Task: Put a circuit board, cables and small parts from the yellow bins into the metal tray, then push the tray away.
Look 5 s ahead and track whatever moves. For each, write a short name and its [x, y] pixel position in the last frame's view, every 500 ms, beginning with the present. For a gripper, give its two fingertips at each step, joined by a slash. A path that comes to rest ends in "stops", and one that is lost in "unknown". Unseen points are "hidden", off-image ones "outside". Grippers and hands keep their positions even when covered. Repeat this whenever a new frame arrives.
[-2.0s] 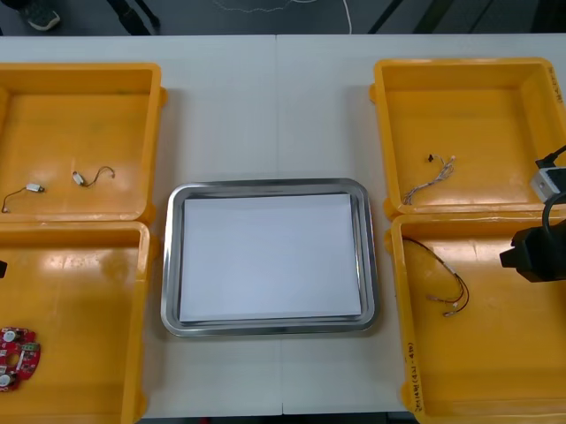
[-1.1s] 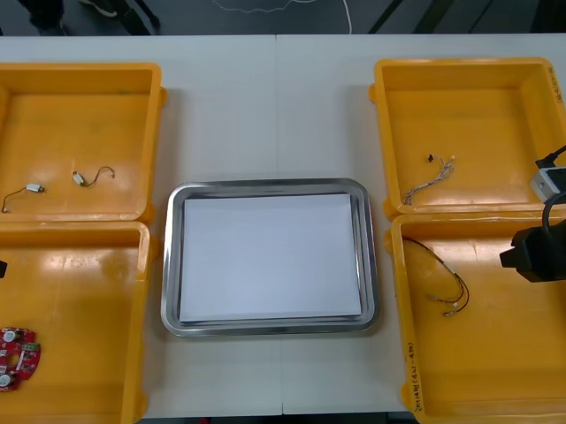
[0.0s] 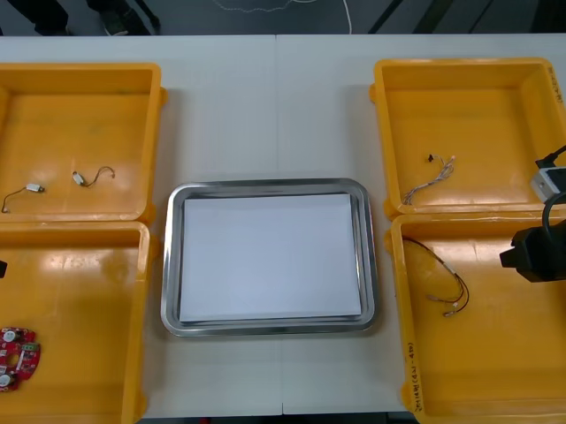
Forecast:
robot's right gripper: [498, 262]/[528, 259] [498, 262]/[528, 259] [498, 262]/[528, 259] [498, 262]/[528, 259] [498, 262]/[528, 259] [498, 262]/[528, 259] [498, 262]/[528, 259] [498, 262]/[528, 259] [498, 262]/[528, 259] [498, 262]/[528, 259] [504, 275]/[535, 272]

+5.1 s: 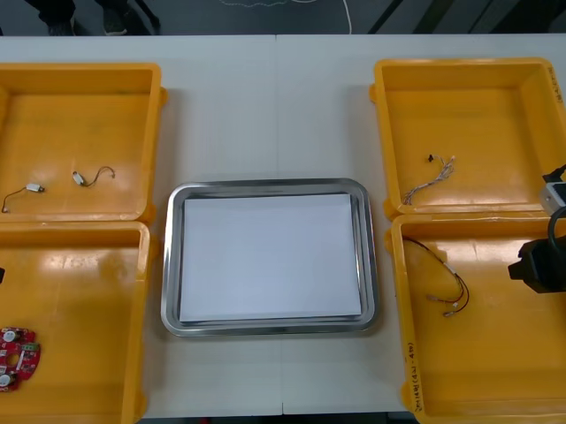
long multicoloured cable: [446, 277] [446, 277] [446, 277] [446, 277] [446, 277] [446, 277] [448, 279] [455, 283] [466, 299] [478, 324] [478, 325]
robot's left gripper: [5, 277]/outside outside outside outside [1, 317]/outside [13, 313]/outside [29, 313]/[16, 345] [38, 320]/[25, 352] [40, 325]/[29, 356] [44, 326]/[32, 357] [39, 340]/[37, 345]
robot's right gripper: [506, 274]/[537, 272] [490, 269]/[519, 272] [463, 277]/[492, 284] [449, 289]/[478, 296] [447, 292]/[475, 299] [445, 293]/[472, 301] [458, 297]/[459, 297] [479, 299]/[479, 299] [491, 328]/[492, 328] [501, 346]/[510, 347] [489, 339]/[521, 342]

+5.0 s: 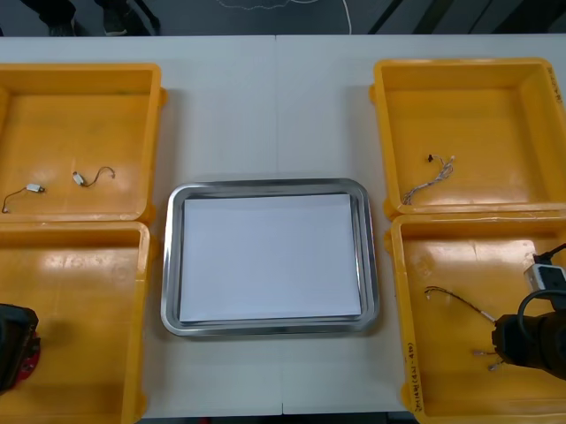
red circuit board: [13, 359] [6, 367] [2, 364] [10, 319] [18, 273] [27, 228] [55, 219] [100, 222] [146, 226] [191, 229] [210, 252]
long multicoloured cable: [478, 325] [478, 325] [478, 325] [479, 325] [479, 325] [479, 325] [481, 311] [465, 297] [449, 283] [433, 269] [421, 272]
robot's left gripper: [39, 340]/[37, 345] [30, 352]/[28, 357] [20, 350]/[17, 355] [19, 298]/[16, 303] [25, 270]/[20, 273] [47, 252]/[41, 254] [75, 247]/[69, 248] [107, 255]/[102, 254] [151, 242]/[146, 240] [204, 258]/[200, 257] [222, 283]/[217, 282]
robot's right gripper: [489, 339]/[521, 342] [480, 318]/[509, 309] [472, 314]/[498, 306] [468, 318]/[493, 310] [468, 321]/[494, 313] [475, 319]/[493, 313] [482, 314]/[483, 314] [481, 301]/[482, 301] [464, 285]/[466, 285] [435, 282]/[436, 282] [421, 276]/[423, 276]

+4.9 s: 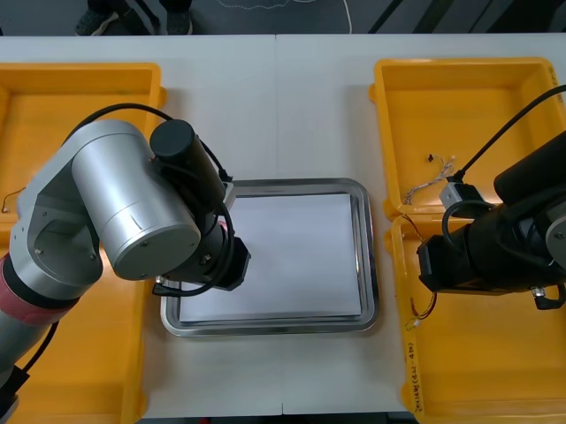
red circuit board: [210, 247] [211, 272] hidden hidden hidden hidden [218, 291] stops
long multicoloured cable: [424, 273] [411, 266] [412, 266] [412, 266] [412, 266] [412, 265] [411, 265] [389, 257] [363, 254] [334, 258] [312, 261]
robot's left gripper: [223, 276]/[218, 275] [220, 302]/[215, 301] [225, 313]/[220, 312] [231, 314]/[227, 313] [242, 313]/[214, 307] [243, 285]/[212, 278] [218, 241]/[186, 237] [138, 201]/[103, 201] [67, 183]/[30, 186] [23, 185]/outside [1, 192]/outside
robot's right gripper: [425, 281]/[427, 281] [412, 274]/[414, 274] [414, 274]/[415, 274] [414, 274]/[416, 274] [414, 274]/[415, 274] [414, 274]/[415, 274] [412, 273]/[413, 273] [393, 266]/[394, 266] [377, 259]/[378, 258] [343, 266]/[344, 265] [318, 261]/[319, 260]

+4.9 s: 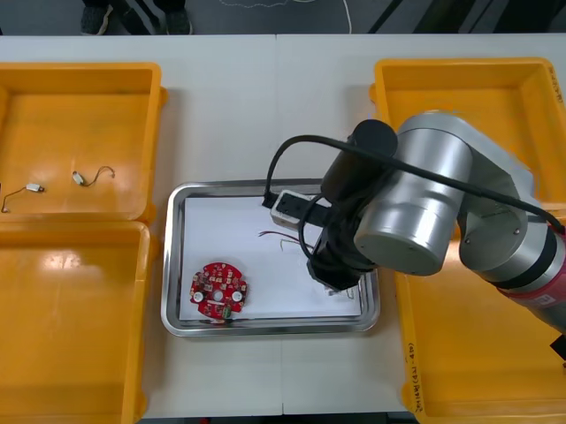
long multicoloured cable: [314, 259] [305, 270] [295, 284] stops
robot's left gripper: [2, 192]/outside outside [20, 170]/outside [44, 175]/[16, 175] [49, 181]/[22, 182] [49, 184]/[22, 185] [62, 188]/[36, 189] [51, 187]/[39, 188] [51, 187]/[38, 187] [35, 158]/[22, 157] [28, 151]/[12, 149]
robot's right gripper: [324, 259]/[325, 258] [316, 263]/[316, 261] [307, 277]/[306, 275] [300, 287]/[300, 286] [301, 304]/[298, 275] [297, 303]/[295, 273] [311, 279]/[312, 248] [372, 239]/[380, 210] [409, 193]/[428, 170] [456, 169]/[482, 154] [469, 156]/[496, 148]

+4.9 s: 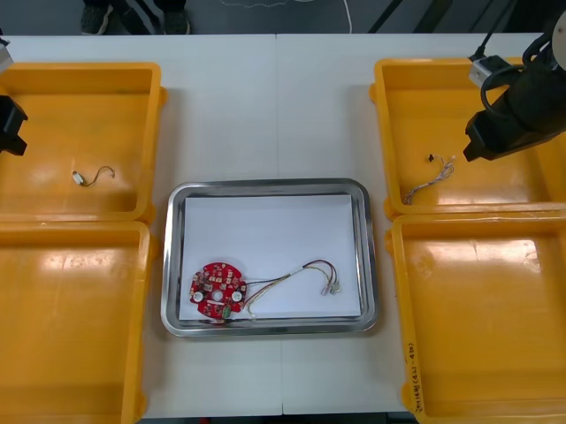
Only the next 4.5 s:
small white part with short wire: hidden [19, 163] [94, 170] [135, 189] [177, 209] [200, 220] [207, 225] [201, 233] stops
white twisted wire bundle: [432, 179] [432, 179] [432, 179] [432, 179] [432, 179] [432, 179] [432, 180] [432, 181] [445, 176] [459, 170]
robot's left gripper: [27, 151]/[11, 150] [46, 157]/[29, 156] [119, 159]/[102, 162] [196, 181]/[180, 182] [207, 206]/[192, 208] [225, 213]/[211, 214] [225, 218]/[212, 220] [220, 227]/[207, 228] [225, 225]/[197, 228] [213, 196]/[181, 200]
robot's right gripper: [465, 159]/[492, 150] [457, 151]/[486, 152] [440, 151]/[466, 162] [431, 153]/[454, 170] [431, 160]/[452, 178] [431, 167]/[451, 185] [424, 173]/[444, 191] [431, 182]/[432, 183] [442, 174]/[442, 174] [467, 162]/[467, 162]

